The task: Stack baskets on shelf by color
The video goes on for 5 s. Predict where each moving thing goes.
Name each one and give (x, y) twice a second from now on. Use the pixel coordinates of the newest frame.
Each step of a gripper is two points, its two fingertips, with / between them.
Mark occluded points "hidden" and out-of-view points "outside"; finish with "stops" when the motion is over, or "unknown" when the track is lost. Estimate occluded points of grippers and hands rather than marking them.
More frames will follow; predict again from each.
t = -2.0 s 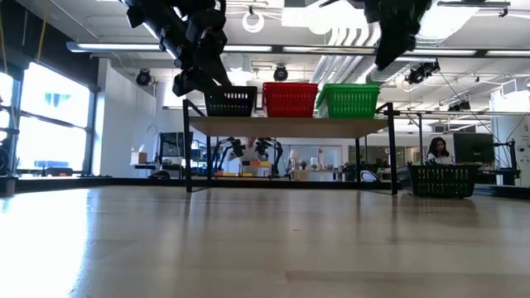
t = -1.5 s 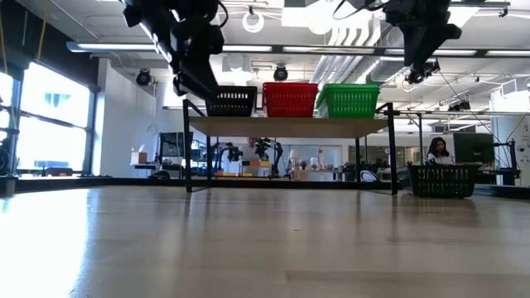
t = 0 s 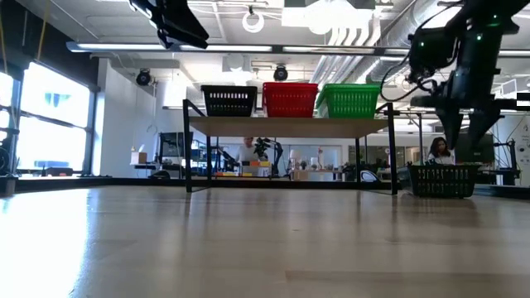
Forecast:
black slotted plastic basket: (441, 180) (441, 180) (441, 179) (440, 161) (428, 93) (396, 45) (345, 47) (295, 49) (255, 50) (229, 51) (219, 47)
robot's left gripper: (208, 47)/(208, 39) (207, 47)/(208, 40) (207, 47)/(208, 40) (207, 48)/(208, 40) (209, 43)/(209, 36) (210, 31)/(209, 25) (212, 30)/(210, 23) (207, 32)/(203, 27) (211, 20)/(207, 14) (213, 39)/(209, 37) (209, 59)/(208, 60)
robot's right gripper: (451, 148)/(466, 149) (454, 164)/(465, 164) (458, 180)/(466, 180) (457, 155)/(458, 155) (445, 82)/(445, 82) (413, 34)/(413, 34) (358, 20)/(358, 20) (309, 33)/(309, 33) (276, 60)/(276, 60) (253, 52)/(253, 52) (245, 37)/(245, 37)

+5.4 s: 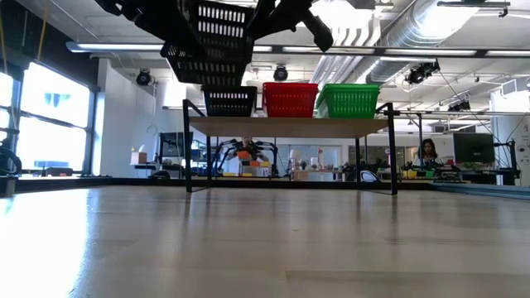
black slotted plastic basket: (210, 44) (207, 42) (203, 41) (207, 38) (211, 35) (214, 32) (228, 55) (232, 72) (232, 78) (232, 85) (230, 91)
robot's left gripper: (206, 58)/(206, 58) (200, 58)/(198, 59) (193, 63)/(189, 67) (192, 61)/(192, 61) (197, 44)/(197, 45) (215, 13)/(215, 13) (228, 40)/(228, 40) (232, 56)/(232, 56) (234, 68)/(234, 68) (234, 73)/(233, 73) (233, 72)/(233, 74)
robot's right gripper: (244, 36)/(244, 36) (243, 36)/(243, 36) (239, 36)/(239, 36) (238, 34)/(239, 35) (248, 6)/(259, 20) outside outside outside outside stops

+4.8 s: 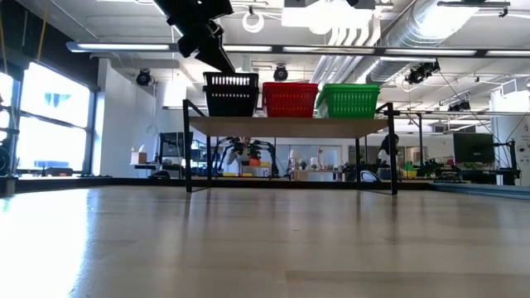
black slotted plastic basket: (231, 90) (228, 93) (228, 93) (227, 97) stops
robot's left gripper: (234, 73)/(233, 75) (224, 76)/(223, 79) (221, 64)/(222, 67) (220, 83)/(221, 85) (214, 47)/(215, 48) (187, 27)/(187, 19) (166, 54)/(164, 44) (146, 64)/(143, 53) (148, 81)/(145, 70) (148, 84)/(146, 74) (148, 84)/(146, 74)
robot's right gripper: outside outside outside outside outside outside outside outside (402, 15)/(405, 25) (430, 24)/(425, 39) (438, 27)/(428, 42)

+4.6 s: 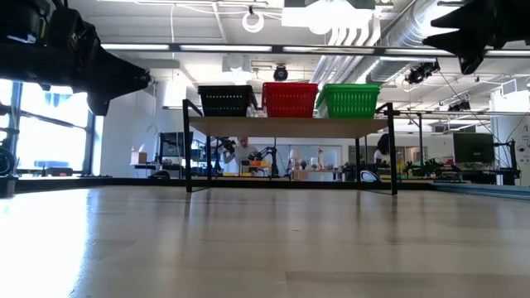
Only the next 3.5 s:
robot's right gripper: (430, 27)/(424, 42) (436, 32)/(426, 47) (424, 76)/(415, 89) stops

